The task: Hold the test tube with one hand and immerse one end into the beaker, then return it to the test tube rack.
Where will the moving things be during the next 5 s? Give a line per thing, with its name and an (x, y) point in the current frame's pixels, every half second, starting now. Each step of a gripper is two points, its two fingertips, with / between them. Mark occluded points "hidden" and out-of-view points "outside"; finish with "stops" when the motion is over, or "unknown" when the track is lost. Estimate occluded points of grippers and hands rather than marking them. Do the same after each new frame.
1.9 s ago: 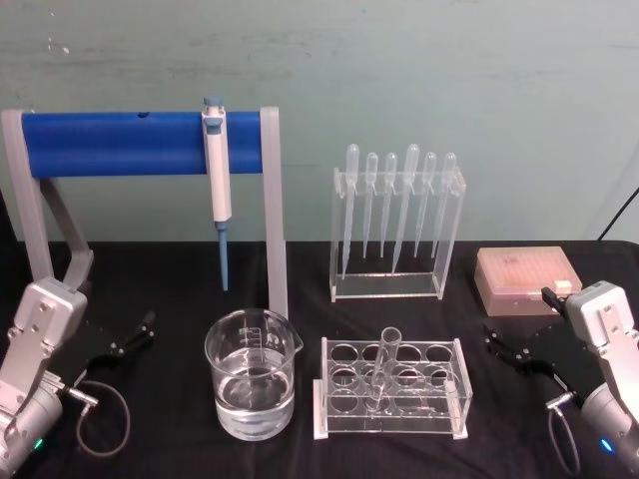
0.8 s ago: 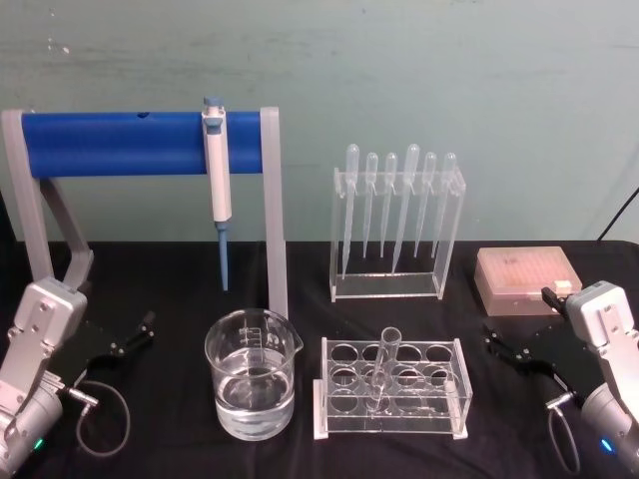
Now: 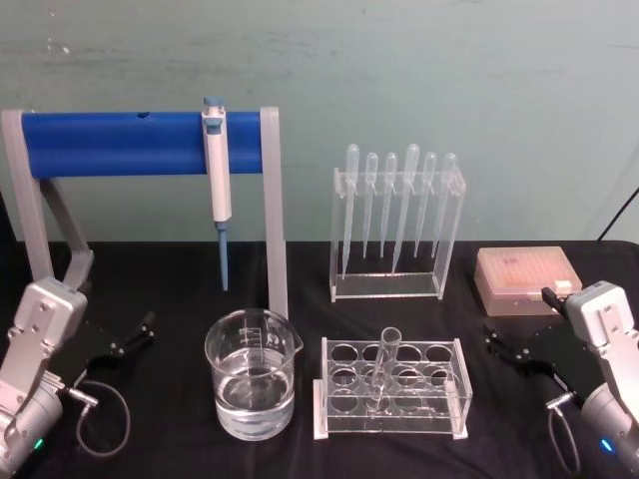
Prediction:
robot's right gripper: (489, 326)/(544, 295) (488, 315)/(545, 285) (493, 304)/(548, 270) (457, 385)/(491, 326) (425, 421)/(447, 350) (395, 398)/(418, 331) (373, 381)/(398, 318) (364, 383)/(388, 320) (367, 373)/(385, 326) (375, 358)/(382, 340) (377, 356)/(383, 340)

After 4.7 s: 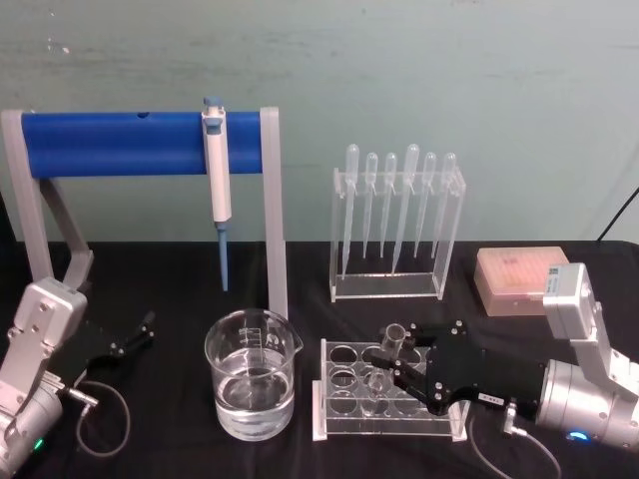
glass test tube: (383, 369) (387, 350) (390, 330) (376, 297) (332, 277) (298, 287) (270, 297) (267, 311) (264, 325) (262, 336) (262, 337)
robot's right gripper: (376, 356)/(382, 341) (379, 349)/(385, 333) (385, 312)/(391, 296) (373, 270)/(380, 255) (326, 249)/(333, 234) (273, 249)/(278, 233) (261, 273)/(266, 258) (257, 294)/(262, 279) (254, 315)/(259, 300) stops

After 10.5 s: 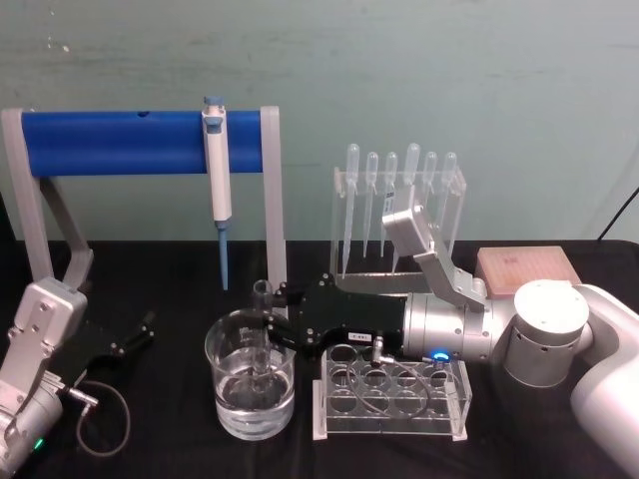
glass test tube: (262, 338) (262, 338) (262, 338) (262, 338) (262, 338) (262, 338) (262, 338) (262, 338) (262, 338) (261, 335) (259, 316)
robot's right gripper: (250, 318)/(255, 303) (250, 318)/(255, 303) (250, 318)/(255, 303) (250, 318)/(255, 303) (250, 318)/(255, 303) (250, 318)/(255, 303) (250, 318)/(255, 303) (250, 318)/(255, 303) (250, 318)/(255, 303) (250, 318)/(255, 303) (249, 298)/(254, 284)

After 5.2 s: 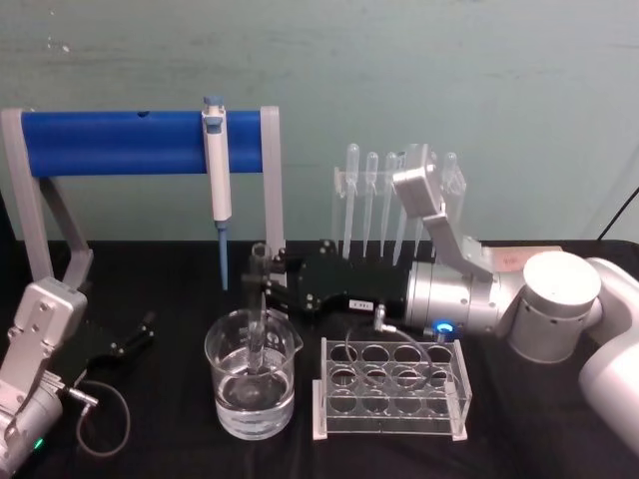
glass test tube: (258, 308) (268, 273) (301, 251) (363, 265) (394, 293) (394, 310) (394, 326) (392, 338) (389, 349) (387, 359) (390, 365)
robot's right gripper: (247, 283)/(253, 268) (248, 244)/(254, 229) (285, 217)/(291, 203) (363, 237)/(369, 223) (389, 276)/(394, 261) (390, 291)/(396, 276) (388, 302)/(394, 288) (388, 310)/(394, 296) (382, 329)/(388, 315) (378, 338)/(384, 324) (376, 340)/(385, 319)

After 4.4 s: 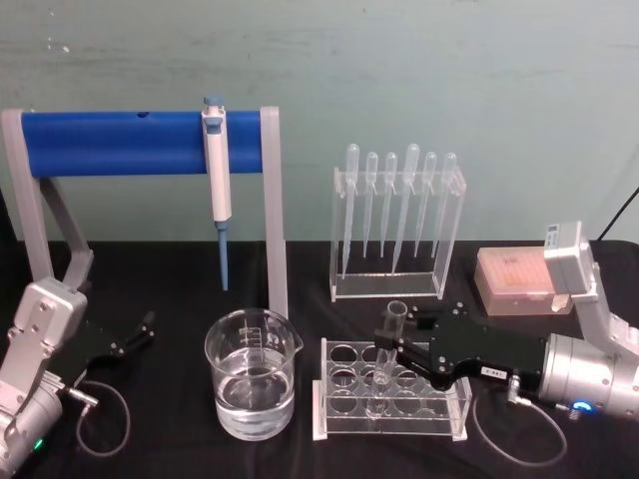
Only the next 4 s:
robot's right gripper: (379, 337)/(384, 324) (378, 338)/(385, 322) (371, 350)/(388, 309) (368, 352)/(390, 293) (385, 296)/(416, 240) (457, 259)/(511, 240) (473, 271)/(531, 261) stops

